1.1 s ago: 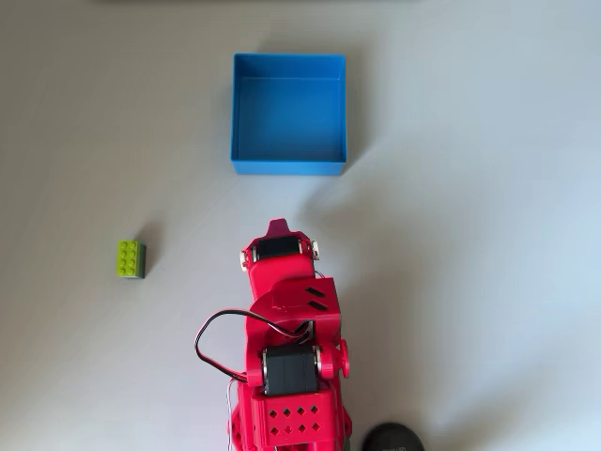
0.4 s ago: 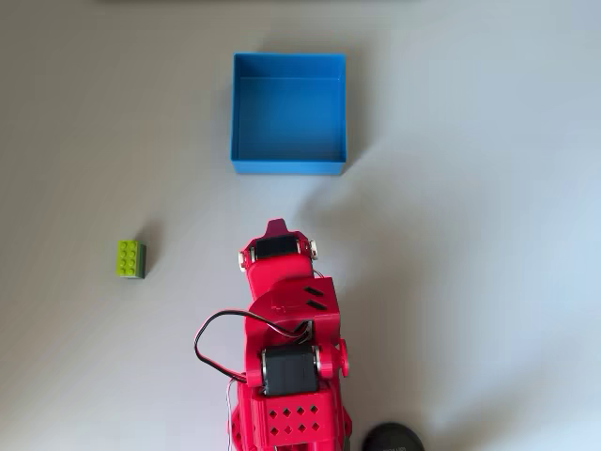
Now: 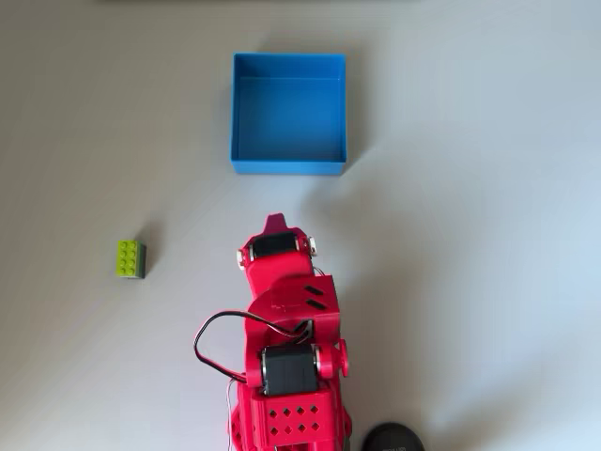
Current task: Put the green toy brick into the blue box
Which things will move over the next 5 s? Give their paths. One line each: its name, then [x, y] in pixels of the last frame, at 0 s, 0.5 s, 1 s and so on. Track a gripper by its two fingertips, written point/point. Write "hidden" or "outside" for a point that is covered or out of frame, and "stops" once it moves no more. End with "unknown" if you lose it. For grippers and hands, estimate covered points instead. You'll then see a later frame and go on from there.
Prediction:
red robot gripper: [275, 214]/[276, 221] [247, 211]/[250, 217] [205, 195]/[209, 202] [168, 207]/[177, 223] [132, 223]/[147, 250] [124, 224]/[143, 265] [120, 229]/[138, 273] [122, 233]/[137, 274] [124, 243]/[135, 274] [113, 234]/[123, 264] [100, 189]/[113, 220]

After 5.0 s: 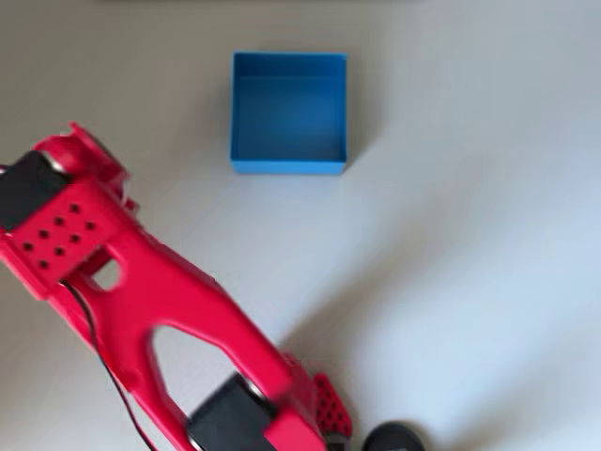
red robot gripper: [94, 193]/[106, 224] [193, 141]/[205, 173] [267, 111]/[275, 143] [297, 82]/[301, 112] [297, 79]/[300, 109] [296, 75]/[300, 107] [290, 67]/[295, 106] [268, 78]/[270, 105] [265, 152]/[267, 163] [275, 222]/[276, 227] [277, 217]/[278, 224]

